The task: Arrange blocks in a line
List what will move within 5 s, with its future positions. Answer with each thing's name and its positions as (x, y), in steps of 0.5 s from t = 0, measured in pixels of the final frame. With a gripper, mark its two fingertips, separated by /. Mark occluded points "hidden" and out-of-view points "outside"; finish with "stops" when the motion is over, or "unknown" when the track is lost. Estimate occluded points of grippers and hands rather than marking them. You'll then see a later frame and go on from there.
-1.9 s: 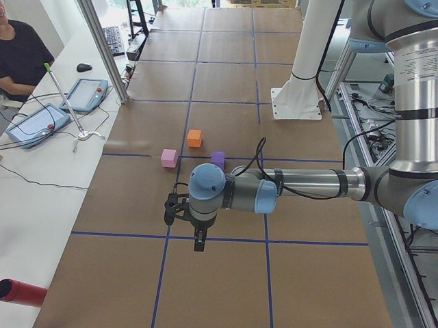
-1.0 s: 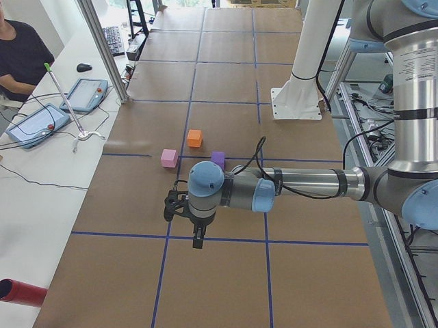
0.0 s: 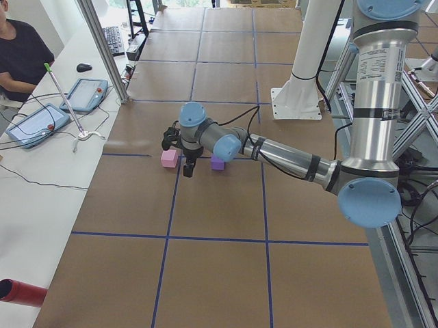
robot's left gripper: (189, 177)/(196, 158) (186, 150)/(192, 134) (193, 137)/(196, 123) (196, 138)/(198, 124) (196, 142)/(198, 128) (196, 144)/(198, 130) (196, 144)/(198, 131) (195, 146)/(197, 133) (195, 146)/(196, 134) (192, 140)/(194, 131) (184, 143)/(186, 134)

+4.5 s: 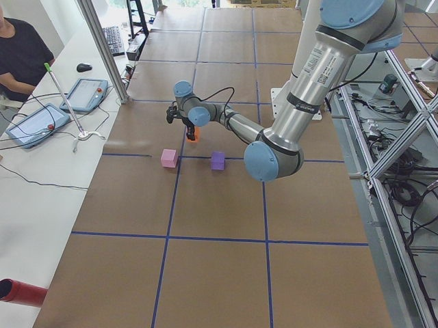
orange cube: (192, 133) (190, 142) (188, 150) (189, 155) (191, 158) stops
robot's left gripper: (193, 140)/(195, 132) (184, 142)/(186, 133) (187, 157)/(189, 148) (188, 165)/(191, 156) (192, 166)/(195, 157) (193, 166)/(195, 157) (193, 167)/(195, 158) (193, 167)/(195, 158) (192, 169)/(195, 155) (191, 168)/(195, 153) (188, 162)/(191, 147)

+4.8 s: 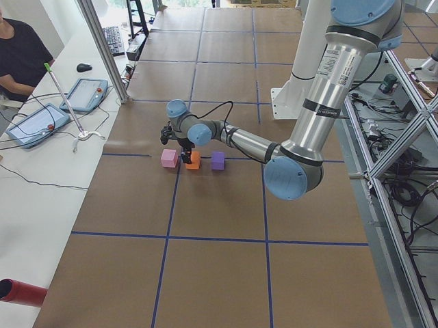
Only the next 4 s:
robot's left gripper: (190, 164)/(193, 149) (186, 159)/(189, 144) (174, 167)/(180, 151) (159, 207)/(169, 188) (170, 237)/(178, 215) (170, 241)/(176, 216) (177, 240)/(182, 216) stops

